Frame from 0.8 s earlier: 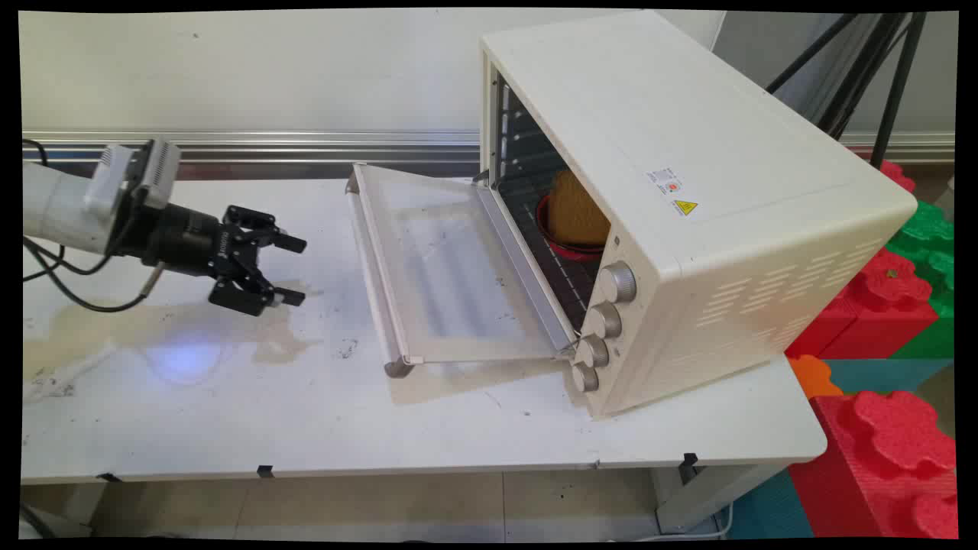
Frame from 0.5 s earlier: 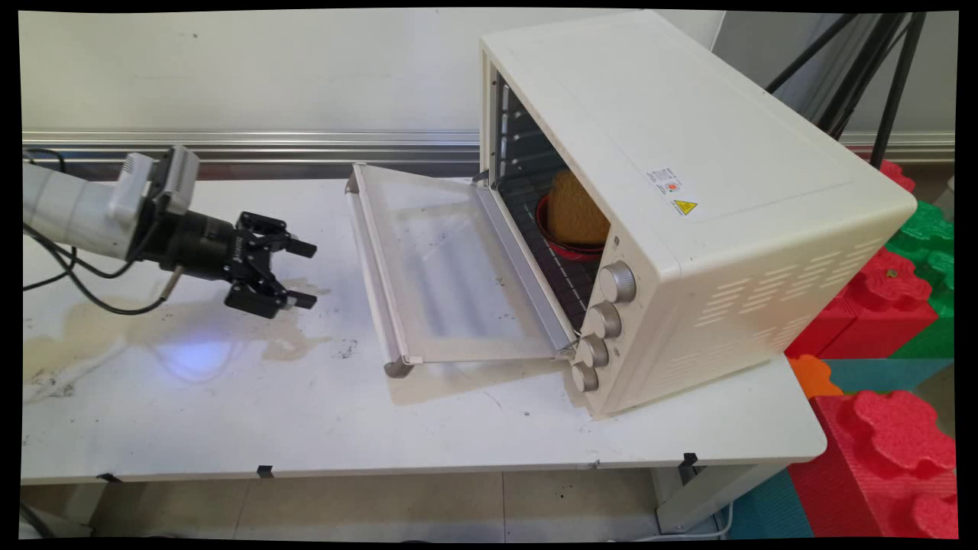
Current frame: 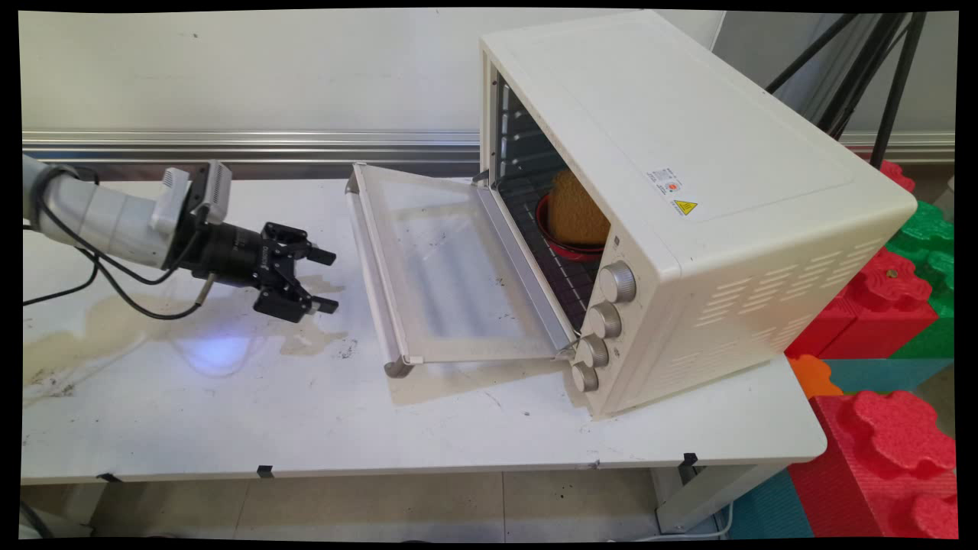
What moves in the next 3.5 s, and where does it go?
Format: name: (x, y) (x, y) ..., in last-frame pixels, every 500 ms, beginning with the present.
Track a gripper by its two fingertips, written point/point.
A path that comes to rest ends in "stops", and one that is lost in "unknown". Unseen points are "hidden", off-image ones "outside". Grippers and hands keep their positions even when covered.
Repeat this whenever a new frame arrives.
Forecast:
glass oven door: (451, 267) (451, 267) (451, 267) (451, 267) (452, 264) (457, 255) (467, 243) (475, 232)
black robot gripper: (333, 258)/(336, 307) (347, 267)/(349, 301) (361, 277)/(361, 294) (374, 280)/(374, 287) (383, 270)/(383, 277) (394, 254)/(394, 262) (411, 227)/(411, 235) (425, 206)/(425, 214)

